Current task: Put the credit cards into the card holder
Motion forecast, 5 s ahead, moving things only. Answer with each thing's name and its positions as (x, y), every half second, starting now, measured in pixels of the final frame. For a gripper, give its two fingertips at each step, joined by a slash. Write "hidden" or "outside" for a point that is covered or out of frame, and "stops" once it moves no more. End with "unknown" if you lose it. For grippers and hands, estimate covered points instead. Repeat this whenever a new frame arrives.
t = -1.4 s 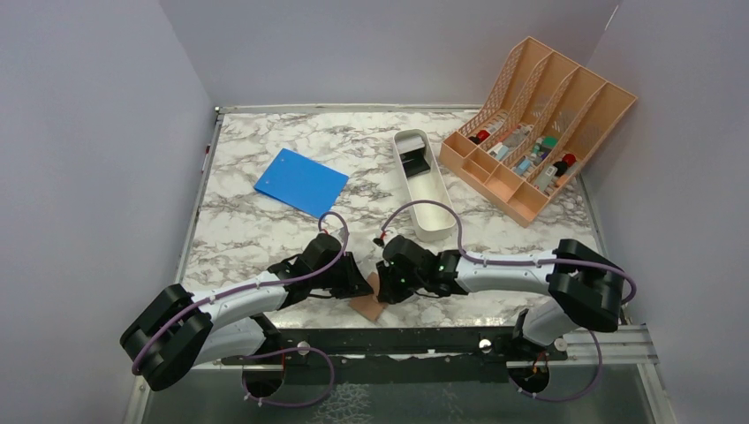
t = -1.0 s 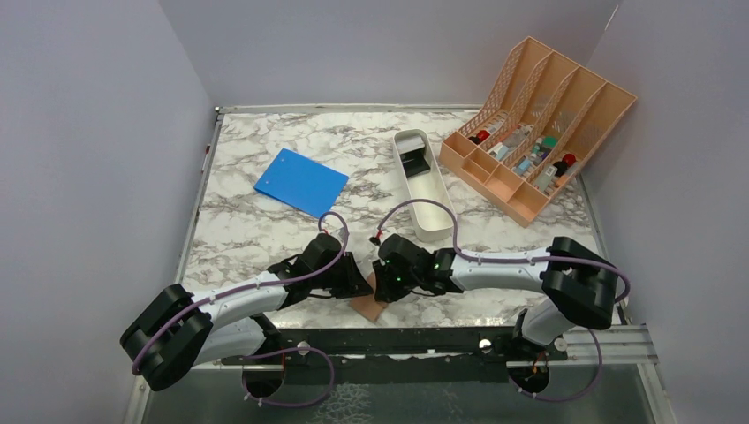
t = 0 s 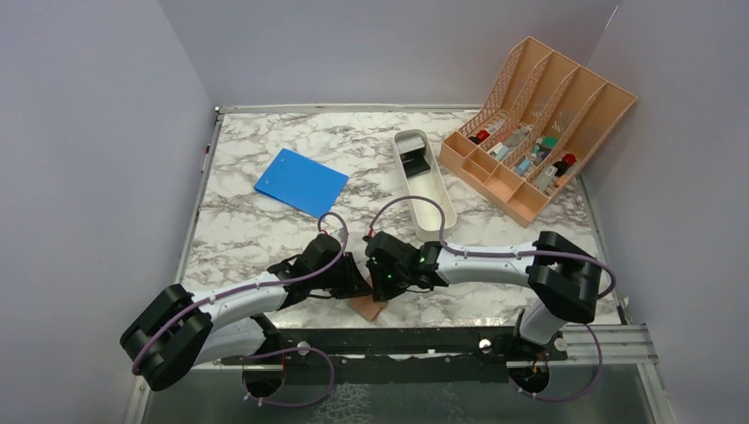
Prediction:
robot's left gripper: (369, 291)/(372, 291) (368, 291)/(371, 290) (356, 284)/(359, 283) (353, 288)/(357, 287) (360, 288)/(361, 288) (363, 289)/(364, 289) (364, 296)/(365, 295) stops
robot's right gripper: (375, 298)/(377, 298) (375, 299)/(377, 299) (374, 302)/(376, 301) (375, 302)/(377, 302) (378, 306)/(379, 305) (380, 308)/(382, 308) (388, 309)/(391, 308) (389, 307)/(391, 306) (387, 299)/(390, 298) stops

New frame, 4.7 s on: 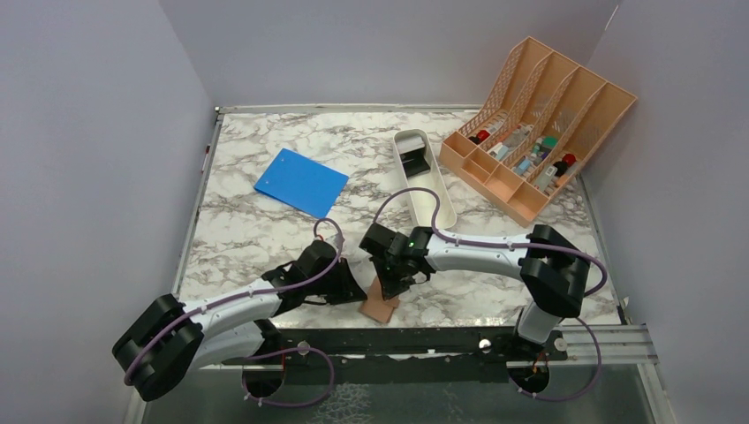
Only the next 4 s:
robot's left gripper: (365, 297)/(366, 296) (366, 296)/(367, 296) (366, 296)/(367, 296) (365, 296)/(366, 296) (366, 296)/(367, 295) (367, 294)/(368, 294) (370, 290)/(371, 289) (355, 234)/(384, 233) (332, 219)/(363, 220)
robot's right gripper: (385, 297)/(388, 296) (384, 299)/(386, 298) (385, 301)/(387, 300) (384, 303)/(386, 302) (385, 301)/(388, 301) (386, 301)/(388, 301) (384, 293)/(392, 290) (393, 256)/(425, 249) (446, 229)/(477, 226)

